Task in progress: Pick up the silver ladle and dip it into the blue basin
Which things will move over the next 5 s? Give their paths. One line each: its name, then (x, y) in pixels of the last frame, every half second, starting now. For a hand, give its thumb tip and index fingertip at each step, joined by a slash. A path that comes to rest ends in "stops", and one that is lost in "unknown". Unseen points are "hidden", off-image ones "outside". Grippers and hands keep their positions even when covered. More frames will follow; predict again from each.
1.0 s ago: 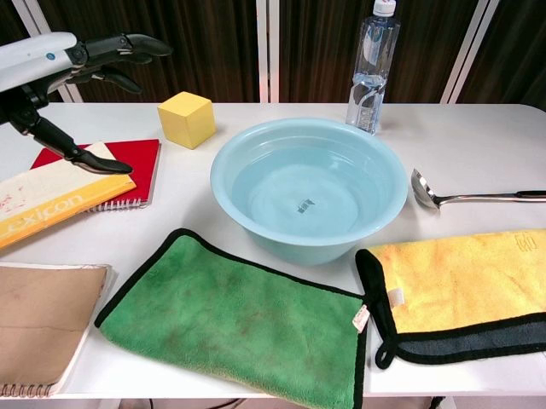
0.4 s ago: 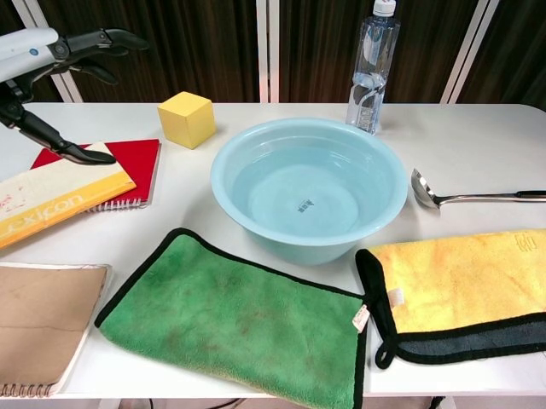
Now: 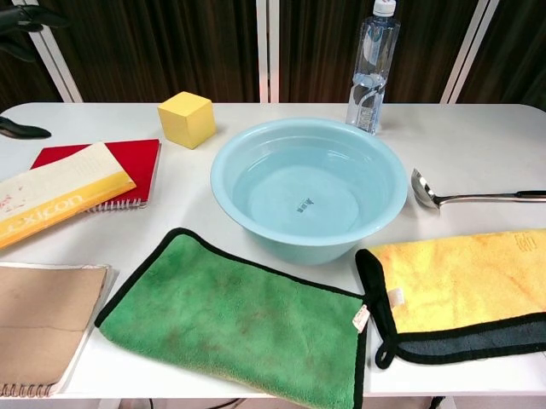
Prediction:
silver ladle: (476, 196) (476, 196) (476, 196) (476, 196) (476, 196) (476, 196) (474, 196) (469, 189) (462, 183) (463, 180) (465, 168)
left robot hand: (49, 134)/(69, 22) (18, 135)/(31, 25) (11, 140)/(26, 31) (15, 149)/(34, 41) (16, 153)/(37, 46) (17, 155)/(38, 51) stops
right robot hand: outside (537, 189)/(517, 153) (511, 204)/(499, 184) (502, 206)/(493, 190) (498, 205)/(494, 193) (497, 203)/(494, 195) (493, 201)/(491, 195) (491, 192)/(490, 187) (485, 181)/(484, 178) (489, 179)/(489, 175) (497, 170)/(497, 166)

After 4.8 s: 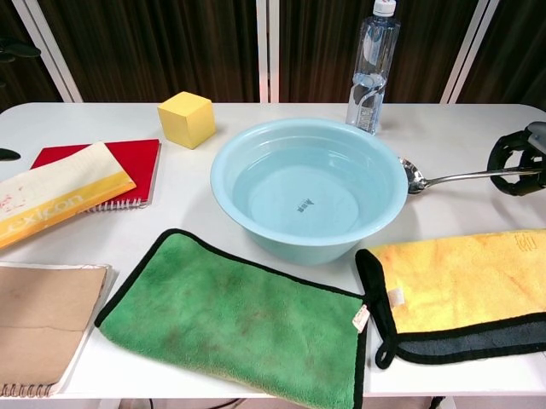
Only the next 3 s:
silver ladle: (464, 176) (467, 150) (442, 110) (375, 118) (336, 157) (319, 172) (331, 166)
left robot hand: (20, 156)/(40, 53) (21, 157)/(44, 52) (14, 146)/(33, 35) (0, 136)/(13, 26) outside outside outside
right robot hand: (492, 177)/(492, 173) (505, 156)/(505, 151) (482, 118)/(480, 112) (411, 112)/(409, 103) (369, 144)/(364, 136) (350, 157)/(345, 149) (365, 151)/(360, 144)

